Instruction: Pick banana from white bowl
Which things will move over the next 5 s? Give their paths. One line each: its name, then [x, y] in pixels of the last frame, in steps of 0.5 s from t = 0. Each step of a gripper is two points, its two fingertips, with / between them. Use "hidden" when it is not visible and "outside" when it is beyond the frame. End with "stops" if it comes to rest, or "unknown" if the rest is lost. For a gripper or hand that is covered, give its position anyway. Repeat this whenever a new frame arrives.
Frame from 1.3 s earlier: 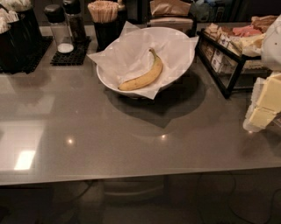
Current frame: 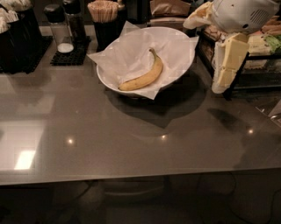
robot gripper: [217, 91]/[186, 25] [214, 86]/[184, 22] [202, 81]/[175, 23] [188, 74]/[162, 24] [178, 66]/[158, 26] [169, 67]/[148, 28] [156, 71]/[134, 34] [149, 77]/[128, 45] [143, 83]/[124, 54] [141, 86]/[125, 59] [139, 89]/[125, 64]

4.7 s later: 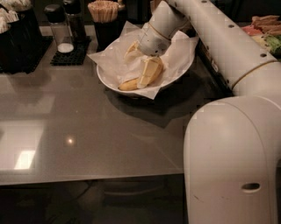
yellow banana: [147, 76] [147, 76] [147, 76] [147, 76] [146, 76] [146, 76] [146, 75] [148, 64] [143, 56] [141, 53] [144, 53]
robot gripper: [140, 87]/[125, 61] [139, 89]/[124, 65] [138, 90]/[124, 67] [139, 91]/[124, 69] [137, 90]/[126, 74] [134, 89]/[128, 78] [133, 88]/[128, 77] [137, 71]/[132, 58] [140, 56]/[134, 42] [143, 56]/[139, 39] [148, 57]/[146, 38]

